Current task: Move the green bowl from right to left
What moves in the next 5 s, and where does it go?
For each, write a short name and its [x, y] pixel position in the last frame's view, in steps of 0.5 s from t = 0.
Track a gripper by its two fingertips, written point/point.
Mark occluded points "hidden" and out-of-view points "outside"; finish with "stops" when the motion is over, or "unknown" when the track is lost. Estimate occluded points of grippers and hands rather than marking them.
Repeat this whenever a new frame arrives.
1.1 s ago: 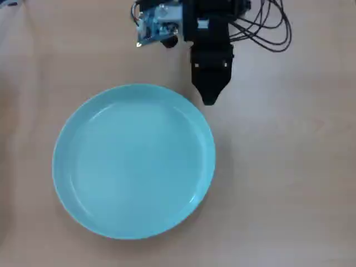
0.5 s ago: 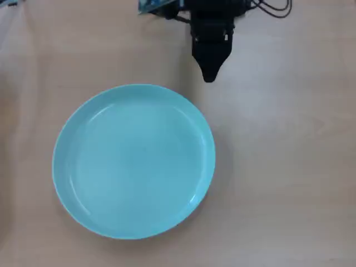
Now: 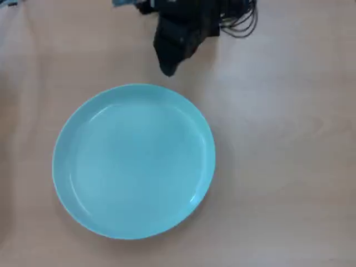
turquoise green shallow bowl: [134, 161] [134, 161] [134, 161] [134, 161] [137, 162] [162, 164] [240, 170] [292, 156] [328, 128] [355, 105] [355, 104]
black robot gripper: [169, 76]/[185, 58] [172, 82]/[196, 67] [185, 104]/[205, 87] [193, 122]/[209, 107] [197, 127]/[210, 115] [213, 120]/[217, 114] [258, 109]/[261, 103] [288, 92]/[288, 86] [306, 72]/[305, 66] [321, 57]/[315, 50] [323, 55]/[305, 42]

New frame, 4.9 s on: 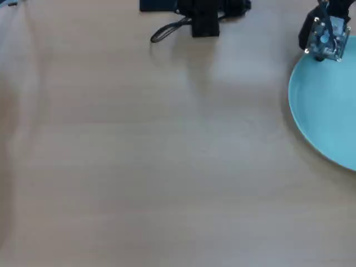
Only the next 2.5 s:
black robot gripper: [320, 60]/[303, 47] [334, 35]/[313, 23] [301, 67]/[281, 53] [268, 81]/[252, 67] [253, 85]/[239, 70] [250, 86]/[236, 70]

